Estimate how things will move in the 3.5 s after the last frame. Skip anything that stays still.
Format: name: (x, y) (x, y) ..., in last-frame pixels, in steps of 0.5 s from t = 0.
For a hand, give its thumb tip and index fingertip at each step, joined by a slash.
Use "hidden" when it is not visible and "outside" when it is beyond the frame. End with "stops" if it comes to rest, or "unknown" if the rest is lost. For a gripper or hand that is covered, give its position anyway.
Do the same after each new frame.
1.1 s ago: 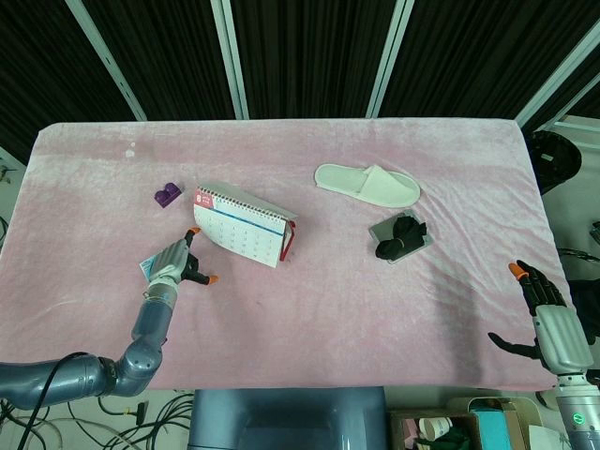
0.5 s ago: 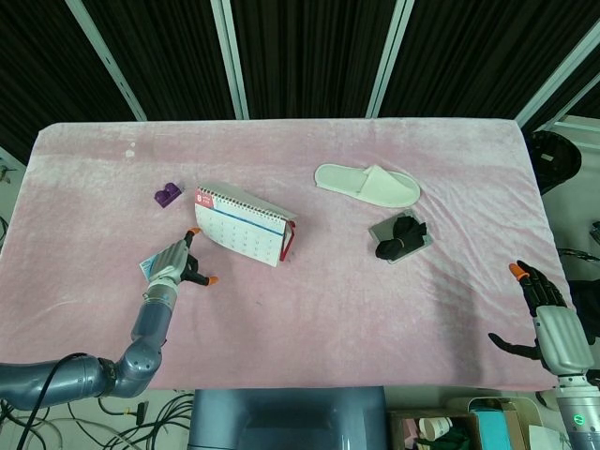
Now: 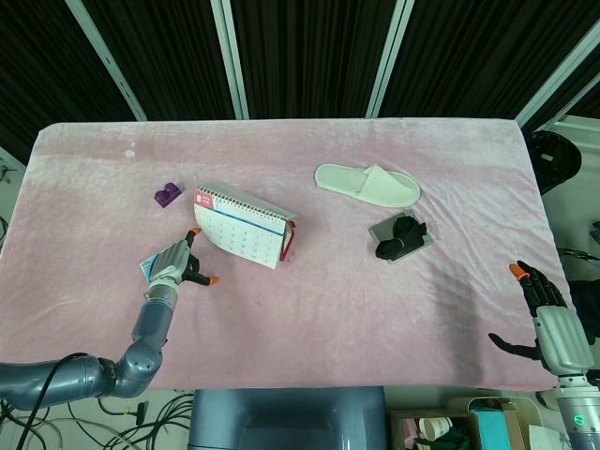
white spiral desk calendar: (245, 225) (245, 227) (242, 225) (241, 214) (247, 196) (248, 213) (244, 226) (247, 225)
left robot hand: (218, 278)/(200, 230) (227, 282)/(207, 232) (239, 276)/(219, 244) (243, 261)/(236, 237) (238, 241)/(258, 181) (231, 239)/(248, 178) (232, 235)/(247, 174) (224, 233)/(235, 166)

